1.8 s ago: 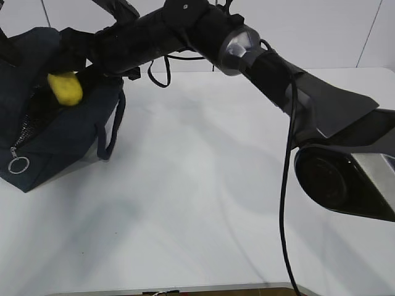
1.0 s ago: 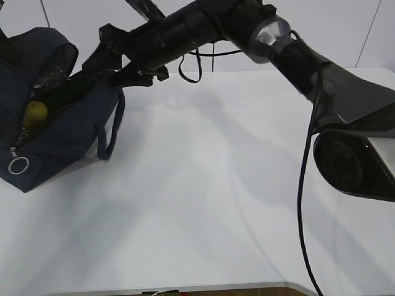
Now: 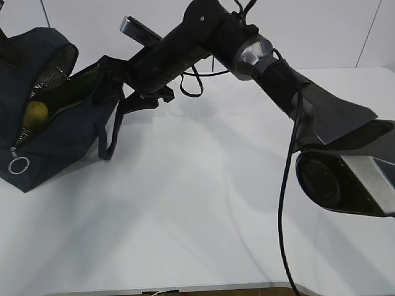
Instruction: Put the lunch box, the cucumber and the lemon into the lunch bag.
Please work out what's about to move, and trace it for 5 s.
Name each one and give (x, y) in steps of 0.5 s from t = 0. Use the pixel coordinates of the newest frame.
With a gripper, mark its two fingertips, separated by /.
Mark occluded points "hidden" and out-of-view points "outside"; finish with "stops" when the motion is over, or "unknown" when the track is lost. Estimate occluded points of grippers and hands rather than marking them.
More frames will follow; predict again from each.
navy lunch bag: (49, 111) (49, 111) (52, 111) (74, 106) (100, 98) (126, 90) (153, 86) (181, 101) (184, 114) (183, 118) (184, 118)
yellow lemon: (35, 115) (35, 115) (37, 116) (67, 112) (93, 110) (119, 108) (141, 106) hidden hidden hidden hidden
green cucumber: (65, 92) (67, 92) (69, 91) (96, 81) (117, 71) (138, 61) (156, 52) hidden hidden hidden hidden
pale green lunch box: (64, 120) (64, 120) (69, 120) (94, 111) (116, 104) (139, 96) (162, 92) (188, 106) (189, 113) hidden hidden
robot's left gripper: (24, 63)/(24, 63) (25, 62)/(25, 62) (30, 60)/(30, 60) (66, 56)/(66, 56) (75, 47)/(75, 47) (92, 27)/(92, 27) (129, 30)/(129, 30) (160, 61)/(160, 61) (164, 80)/(164, 80) (160, 85)/(162, 82) (152, 78)/(163, 66)
robot's right gripper: (92, 104)/(116, 112) (90, 104)/(109, 110) (113, 113)/(114, 113) (136, 93)/(137, 93) (139, 72)/(140, 72) (152, 27)/(152, 27) (207, 44)/(208, 44) (224, 51)/(225, 50) (220, 68)/(222, 66) (211, 76)/(227, 63) (220, 25)/(241, 12)

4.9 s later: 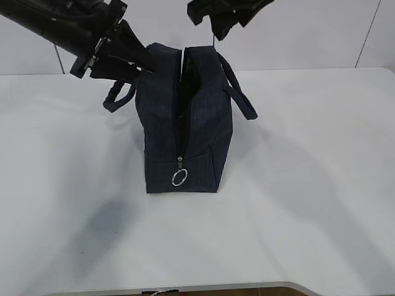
robot's left gripper: (152, 81)/(164, 69) (129, 67)/(142, 57) (91, 36)/(106, 31) (102, 28)/(119, 24) stops
robot's right gripper: (218, 34)/(238, 21) outside (273, 14)/outside (280, 60)/(296, 50) (240, 99)/(254, 92) (242, 134)/(255, 127) (221, 181)/(233, 175) (194, 207)/(205, 197) (179, 209)/(197, 194) (171, 204)/(189, 190) (163, 195)/(181, 181)

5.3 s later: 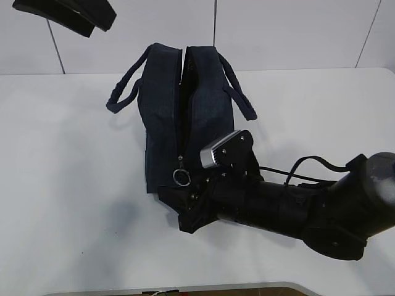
navy lunch bag: (185, 118) (185, 118) (185, 118) (185, 118) (185, 118) (185, 118) (185, 118) (189, 115) (189, 114) (190, 111) (192, 105)
robot's left gripper: (102, 29)/(120, 23) (102, 29)/(120, 23) (103, 29)/(120, 23) (103, 29)/(120, 23) (106, 28)/(122, 21) (116, 80)/(133, 76) (90, 148)/(107, 149) (84, 172)/(100, 175) (98, 177)/(113, 181) (133, 149)/(146, 155) (159, 128)/(173, 135)
robot's right gripper: (158, 200)/(175, 184) (159, 198)/(176, 182) (164, 190)/(175, 182) (171, 190)/(174, 188) (173, 190)/(173, 189) (175, 185)/(175, 185) (180, 177)/(181, 177) (191, 155)/(191, 155) (188, 114)/(188, 114) (192, 73)/(192, 73) (197, 57)/(197, 57)

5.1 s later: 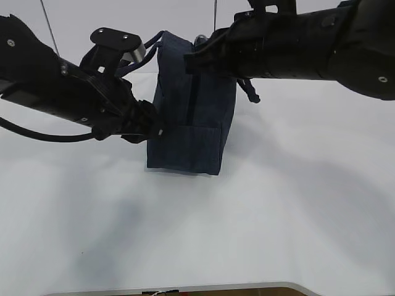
navy lunch bag: (193, 104) (192, 105) (181, 116) (168, 126) (168, 131) (174, 132) (166, 134) (158, 143) (148, 157) (144, 160) (136, 160)
robot's left gripper: (161, 126)/(175, 132) (169, 135)/(170, 136) (157, 150)/(157, 151) (136, 175)/(137, 175) (130, 158)/(142, 163) (125, 126)/(150, 129) (130, 121)/(156, 121) (159, 116)/(166, 117) (143, 140)/(143, 140) (140, 150)/(140, 150) (127, 150)/(127, 150)
robot's right gripper: (197, 55)/(197, 54) (199, 56)/(200, 56) (198, 25)/(198, 25) (185, 23)/(186, 23) (198, 30)/(198, 30) (194, 42)/(194, 42) (171, 30)/(171, 30) (168, 32)/(168, 32) (167, 37)/(167, 37) (166, 49)/(166, 49) (171, 58)/(171, 58)

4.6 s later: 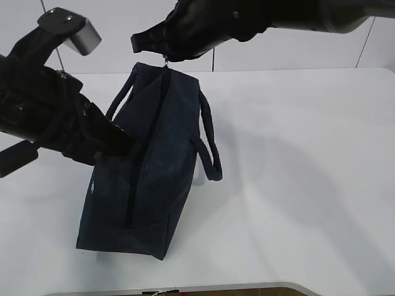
navy lunch bag: (143, 160) (135, 160) (135, 153) (136, 146) (132, 145) (130, 145) (130, 145) (130, 145) (125, 146) (122, 148) (120, 150)
robot's left gripper: (140, 151)/(140, 151) (117, 147)/(117, 147) (100, 137)/(105, 139) (106, 65)/(123, 67) (128, 72)/(143, 72) (124, 79)/(139, 78) (114, 64)/(132, 62) (117, 86)/(135, 85) (124, 99)/(125, 99) (121, 100)/(121, 100) (119, 101)/(119, 101)
robot's right gripper: (167, 49)/(167, 49) (172, 58)/(173, 58) (178, 58)/(178, 58) (180, 52)/(180, 52) (180, 53)/(180, 53) (180, 53)/(180, 53) (180, 53)/(180, 53) (180, 54)/(180, 54) (178, 51)/(178, 51) (186, 61)/(186, 61) (182, 78)/(182, 78)

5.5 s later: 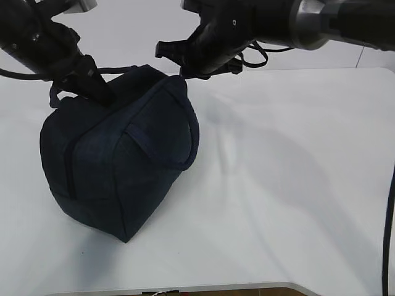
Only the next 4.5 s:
robot's left gripper: (118, 103)/(118, 103) (118, 103)/(118, 103) (118, 86)/(125, 89) (130, 74)/(142, 76) (140, 89)/(142, 89) (138, 81)/(139, 81) (138, 82)/(138, 82) (137, 82)/(138, 82) (138, 83)/(138, 83) (132, 81)/(143, 83)
robot's right gripper: (182, 75)/(182, 75) (183, 88)/(184, 88) (183, 91)/(183, 91) (180, 92)/(181, 92) (180, 92)/(180, 92) (183, 95)/(183, 95) (182, 101)/(182, 101) (183, 105)/(183, 105) (188, 106)/(201, 107) (197, 57)/(218, 55)

